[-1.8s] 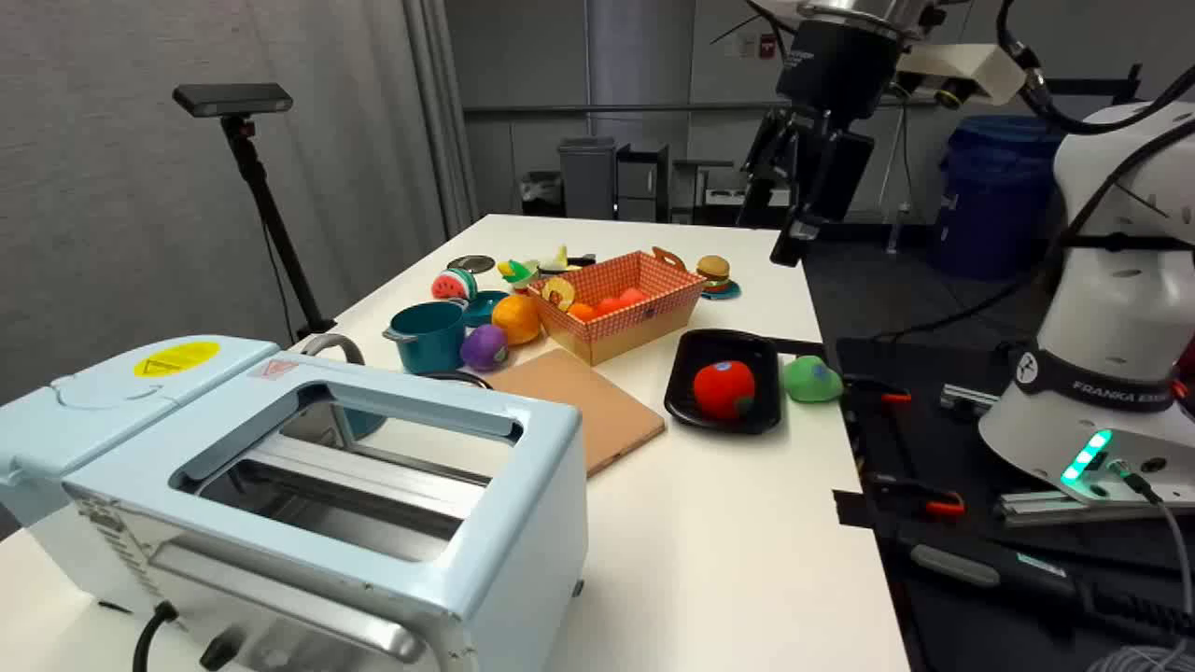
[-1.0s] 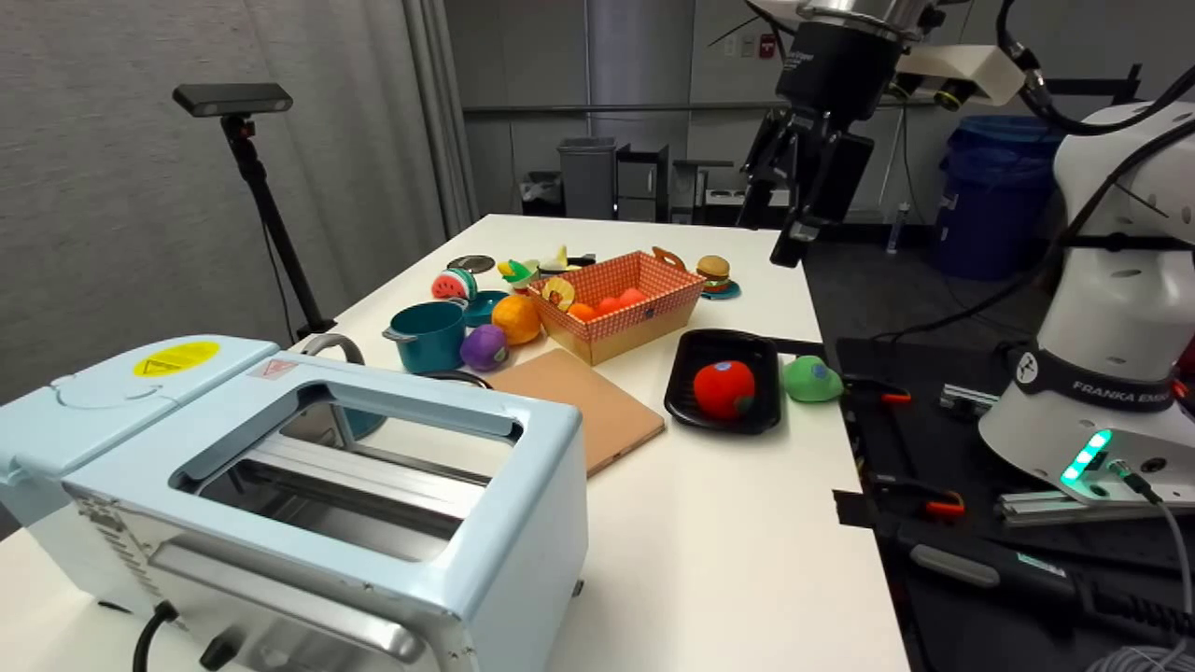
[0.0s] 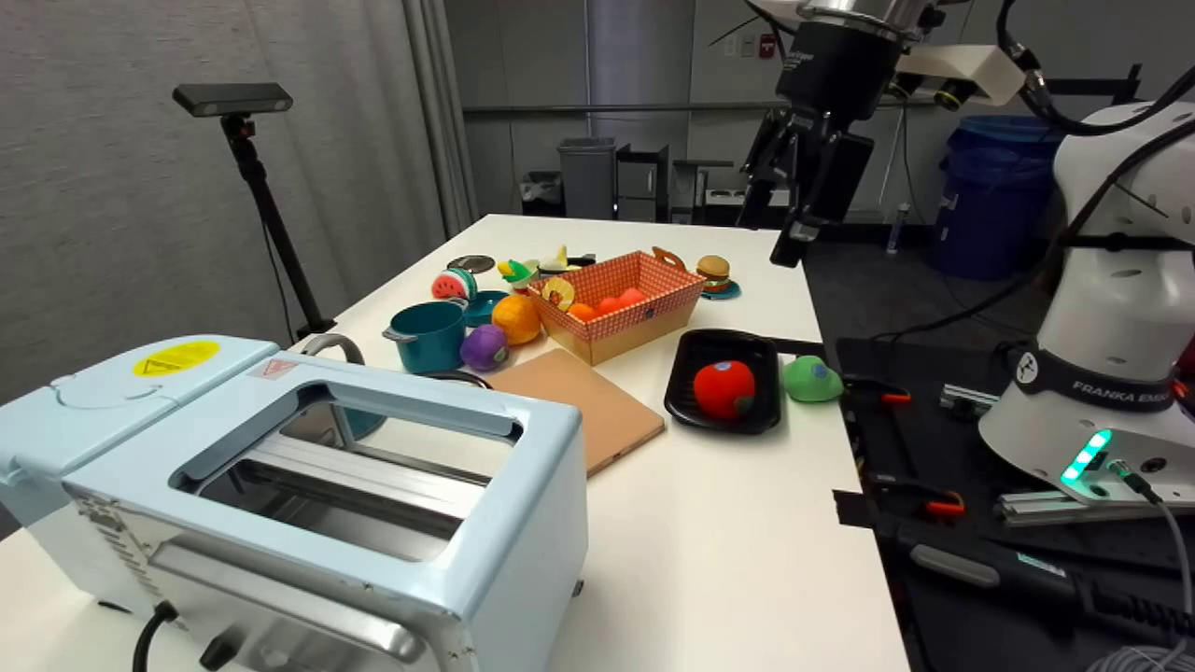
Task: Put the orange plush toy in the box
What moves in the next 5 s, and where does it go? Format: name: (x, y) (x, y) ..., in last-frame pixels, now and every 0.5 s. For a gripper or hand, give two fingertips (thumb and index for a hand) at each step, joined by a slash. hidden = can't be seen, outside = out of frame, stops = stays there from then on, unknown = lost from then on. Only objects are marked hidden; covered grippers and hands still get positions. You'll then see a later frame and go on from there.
black robot gripper: (782, 263)/(745, 226) (782, 263)/(745, 226) (782, 263)/(745, 226) (782, 263)/(745, 226) (782, 263)/(745, 226) (782, 263)/(745, 226) (782, 263)/(745, 226) (782, 264)/(745, 226) (783, 267)/(745, 228) (784, 267)/(745, 229) (841, 336)/(793, 285)

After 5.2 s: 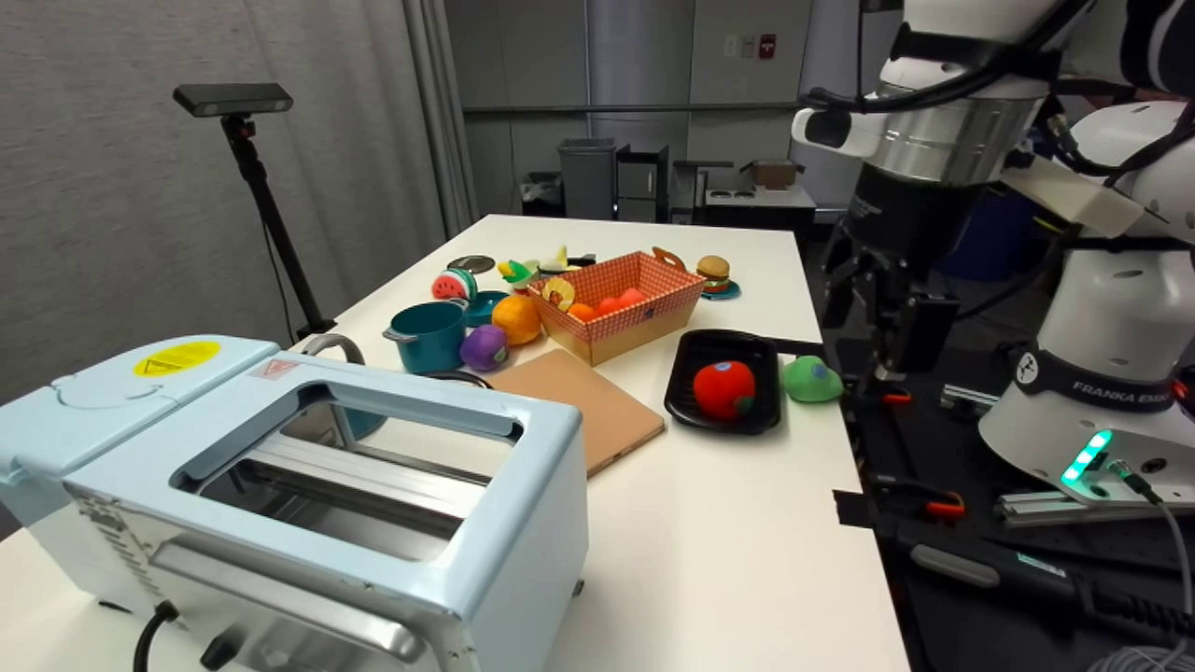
black robot gripper: (883, 388)/(829, 327) (880, 390)/(827, 328) (879, 390)/(827, 329) (879, 390)/(827, 329) (874, 389)/(824, 326) (835, 376)/(799, 305) (765, 337)/(752, 270) (729, 313)/(733, 258) (730, 326)/(733, 273) (736, 361)/(735, 308) (742, 395)/(737, 343)

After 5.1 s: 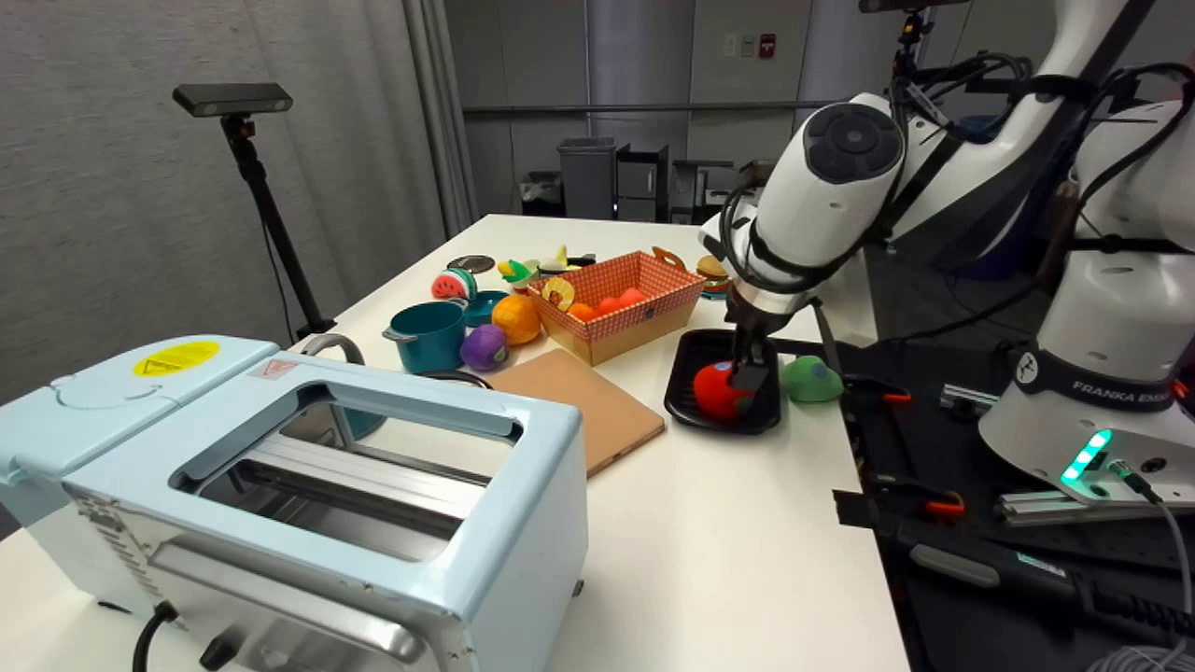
red plush tomato: (724, 390) (721, 390) (718, 388) (718, 386) (709, 378) (677, 342) (643, 288) (629, 256) (623, 242) (622, 253) (618, 275)
black robot gripper: (743, 399)/(738, 347) (752, 427)/(741, 371) (746, 433)/(735, 372) (732, 416)/(725, 371) (712, 395)/(712, 364) (674, 351)/(683, 325) (636, 287)/(648, 270) (619, 250)/(635, 241) (612, 234)/(630, 226) (606, 242)/(630, 228) (597, 255)/(635, 230)
human hand: outside outside outside outside outside (1027, 121)/(998, 136) (996, 125)/(969, 140) (979, 129)/(953, 145) (972, 131)/(946, 148) (970, 133)/(939, 148) (973, 142)/(939, 156)

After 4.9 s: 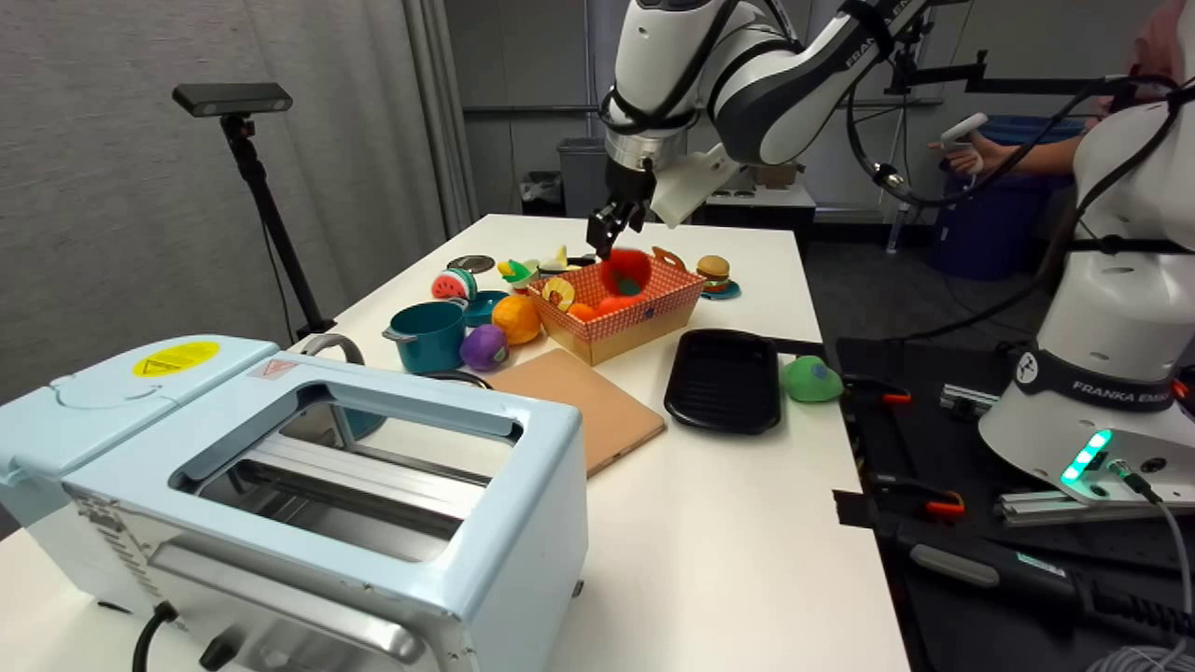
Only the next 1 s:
red plush tomato: (625, 273) (598, 283) (571, 294)
human hand: (969, 133)/(932, 146) (986, 168)/(960, 184) (1002, 202)/(988, 223)

